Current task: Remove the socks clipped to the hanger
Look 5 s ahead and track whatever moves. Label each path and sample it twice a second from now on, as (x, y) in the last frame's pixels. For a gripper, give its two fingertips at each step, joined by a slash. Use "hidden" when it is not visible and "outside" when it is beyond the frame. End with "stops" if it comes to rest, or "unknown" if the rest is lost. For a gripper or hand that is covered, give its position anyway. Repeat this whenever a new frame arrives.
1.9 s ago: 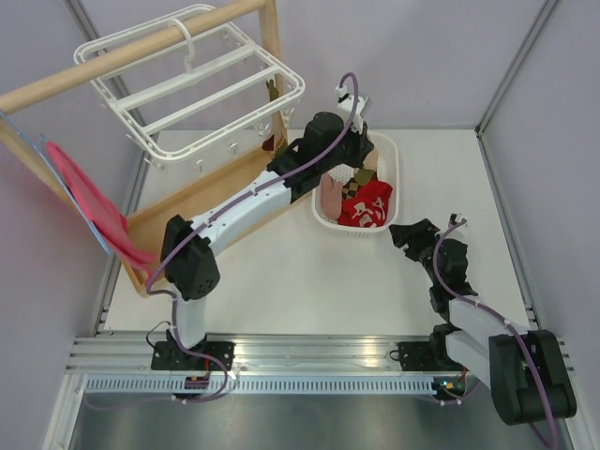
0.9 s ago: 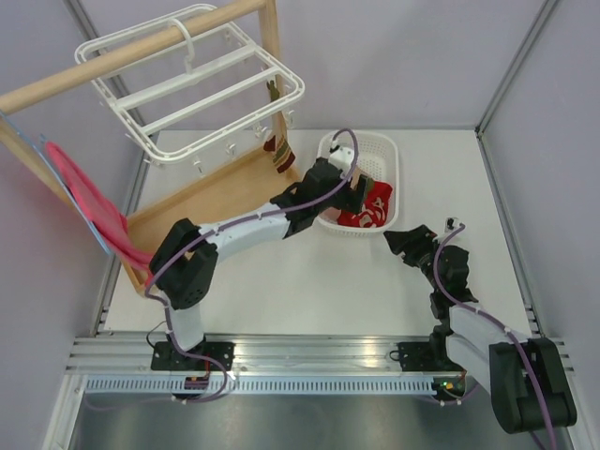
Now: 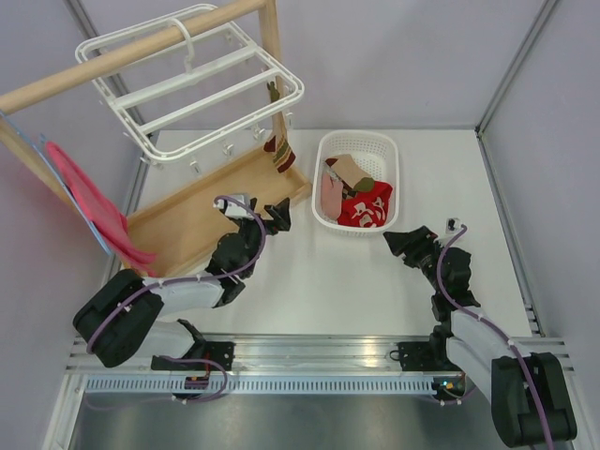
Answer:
tan striped sock: (279, 137) (279, 137) (279, 136) (280, 136) (276, 150) (271, 183) (247, 202) (241, 205) (224, 212) (204, 212) (208, 211)
white clip hanger: (189, 84) (189, 85) (189, 85) (189, 85) (180, 88) (180, 82) (172, 81) (168, 81) (165, 81) (162, 82) (174, 88)
robot's left gripper: (258, 197)/(287, 197) (261, 162)/(290, 160) (269, 145)/(287, 142) (278, 142)/(279, 142) (278, 161)/(278, 161) (268, 195)/(268, 195) (245, 216)/(245, 216) (255, 233)/(255, 233) (222, 231)/(222, 231) (188, 225)/(188, 225) (173, 226)/(173, 226)
robot's right gripper: (385, 233)/(398, 240) (383, 234)/(396, 240) (382, 230)/(395, 236) (382, 230)/(395, 235) (383, 231)/(396, 236) (385, 233)/(400, 237) (385, 232)/(400, 235) (345, 247)/(363, 246) (321, 253)/(341, 248) stops

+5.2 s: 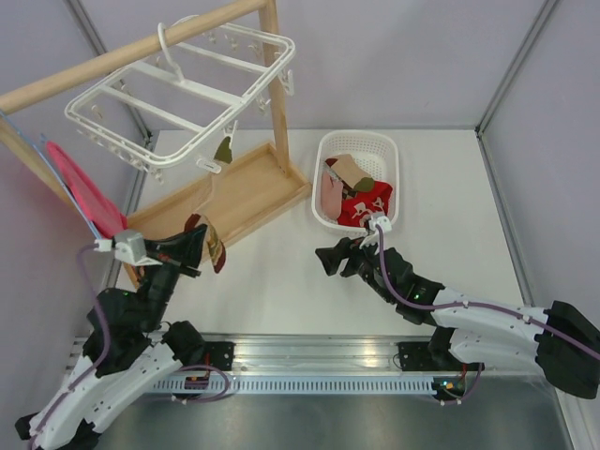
tan striped sock: (210, 210) (244, 212) (248, 212) (250, 214) (249, 214) (249, 214) (249, 215) (250, 215) (249, 215) (251, 219) (253, 233)
robot's left gripper: (204, 223)/(204, 223) (244, 223)/(244, 223) (250, 226)/(250, 226) (254, 229)/(254, 229) stops
robot's right gripper: (317, 250)/(337, 244) (297, 212)/(320, 204) (251, 191)/(280, 172) (224, 182)/(253, 160) (205, 170)/(234, 149) (210, 152)/(235, 134) (216, 146)/(216, 146) (212, 150)/(217, 147) (206, 163)/(231, 142) (213, 144)/(232, 128) (211, 140)/(216, 136)

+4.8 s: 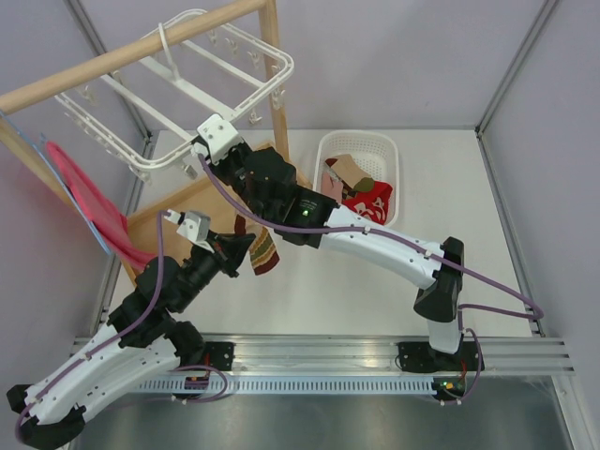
tan striped sock: (252, 223) (254, 245) (253, 246) (257, 250) (293, 259) (339, 232) (348, 201) (357, 172) (353, 170) stops
robot's left gripper: (254, 233)/(254, 233) (253, 232)/(253, 232) (250, 231)/(250, 231) (254, 233)/(254, 233) (299, 246)/(299, 246) (368, 200)/(368, 200) (384, 148)/(384, 148) (365, 151)/(377, 155) (351, 166)/(376, 175) (313, 223)/(340, 237) (237, 241)/(266, 243)
robot's right gripper: (213, 139)/(218, 135) (211, 141)/(216, 137) (231, 180)/(260, 155) (302, 205)/(332, 192) (361, 205)/(390, 208) (411, 204)/(432, 218) (422, 205)/(443, 219) (417, 212)/(439, 224) (411, 219)/(433, 230) (406, 224)/(427, 235) (404, 229)/(425, 239)

